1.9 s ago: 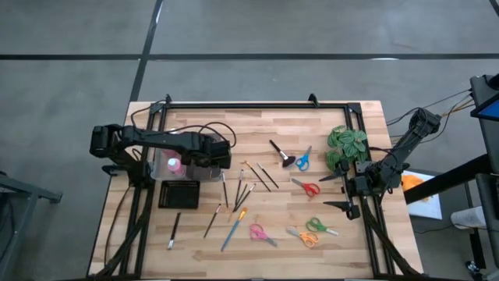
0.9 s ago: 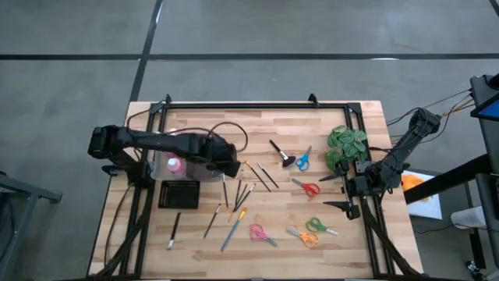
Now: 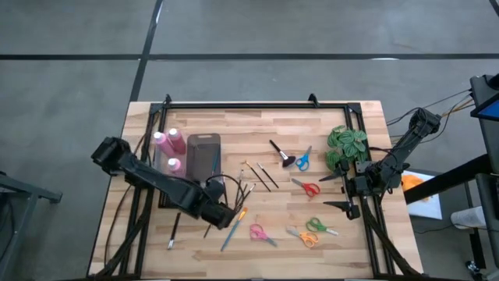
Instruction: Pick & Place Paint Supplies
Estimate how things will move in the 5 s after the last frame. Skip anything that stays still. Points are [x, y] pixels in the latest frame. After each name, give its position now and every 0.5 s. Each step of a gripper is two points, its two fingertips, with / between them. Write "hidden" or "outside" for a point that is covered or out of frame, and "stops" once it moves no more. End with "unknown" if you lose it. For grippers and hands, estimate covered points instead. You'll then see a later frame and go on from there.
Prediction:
robot's left gripper: [216, 202]/[223, 207] [210, 213]/[217, 219] [211, 214]/[217, 220] [210, 214]/[216, 220] [213, 217]/[213, 217] stops

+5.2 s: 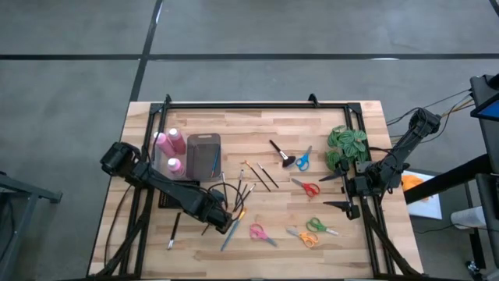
thin black paintbrush: [212, 220] [214, 219] [216, 193] [211, 159] [209, 156] [208, 156] [207, 156] [207, 157] [207, 160] stops
robot's left gripper: [214, 216]/[214, 216] [215, 215]/[215, 215] [218, 187]/[218, 187] [210, 152]/[210, 152] [208, 158]/[208, 158] [206, 158]/[206, 158] [206, 154]/[206, 154] [206, 152]/[206, 152] [205, 160]/[205, 160] [205, 160]/[207, 160] [204, 160]/[210, 160]

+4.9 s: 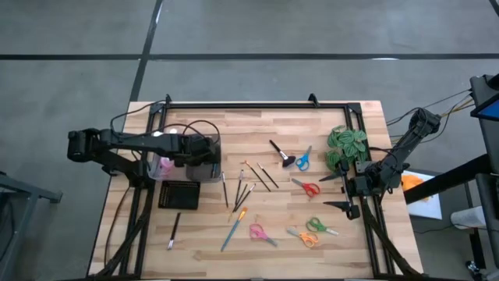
pink paint bottle: [168, 165] [166, 166] [163, 167] [160, 169] stops
robot's left gripper: [204, 160]/[209, 160] [200, 162]/[206, 162] [192, 165]/[199, 166] [192, 166]/[198, 167] [197, 181]/[203, 184] [181, 214]/[186, 218] [176, 231]/[182, 234] [173, 233]/[180, 236] [175, 232]/[182, 235] [176, 232]/[183, 234] [171, 231]/[177, 233]

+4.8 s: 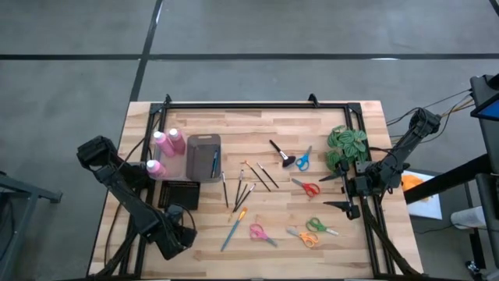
robot's left gripper: [175, 233]/[182, 235] [167, 226]/[174, 228] [171, 229]/[177, 231] [175, 230]/[175, 230] [175, 231]/[175, 231] [183, 237]/[183, 237] [194, 224]/[195, 224] [204, 193]/[204, 193] [204, 162]/[205, 162] [202, 155]/[202, 155] [201, 162]/[202, 162]

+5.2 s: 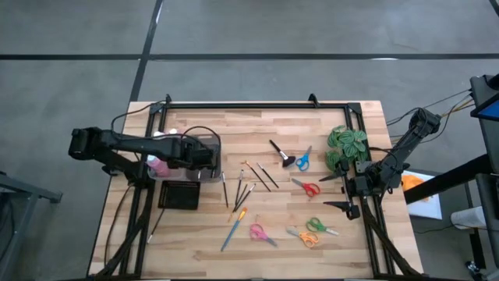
robot's left gripper: [200, 162]/[200, 162] [199, 162]/[203, 162] [200, 163]/[204, 163] [200, 169]/[204, 170] [181, 199]/[186, 199] [162, 219]/[167, 220] [158, 224]/[163, 226] [159, 223]/[164, 225] [158, 222]/[162, 224] [159, 223]/[164, 225] [152, 222]/[157, 224]

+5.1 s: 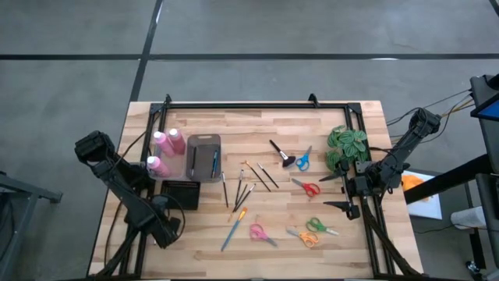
black paintbrush with silver ferrule: [158, 226] hidden hidden hidden hidden hidden hidden hidden hidden hidden [207, 158]
robot's left gripper: [152, 223]/[157, 225] [157, 227]/[162, 228] [164, 227]/[169, 228] [166, 227]/[167, 228] [166, 228]/[166, 228] [166, 233]/[166, 233] [174, 239]/[175, 240] [187, 228]/[187, 228] [200, 198]/[201, 198] [207, 170]/[208, 170] [206, 158]/[207, 158]

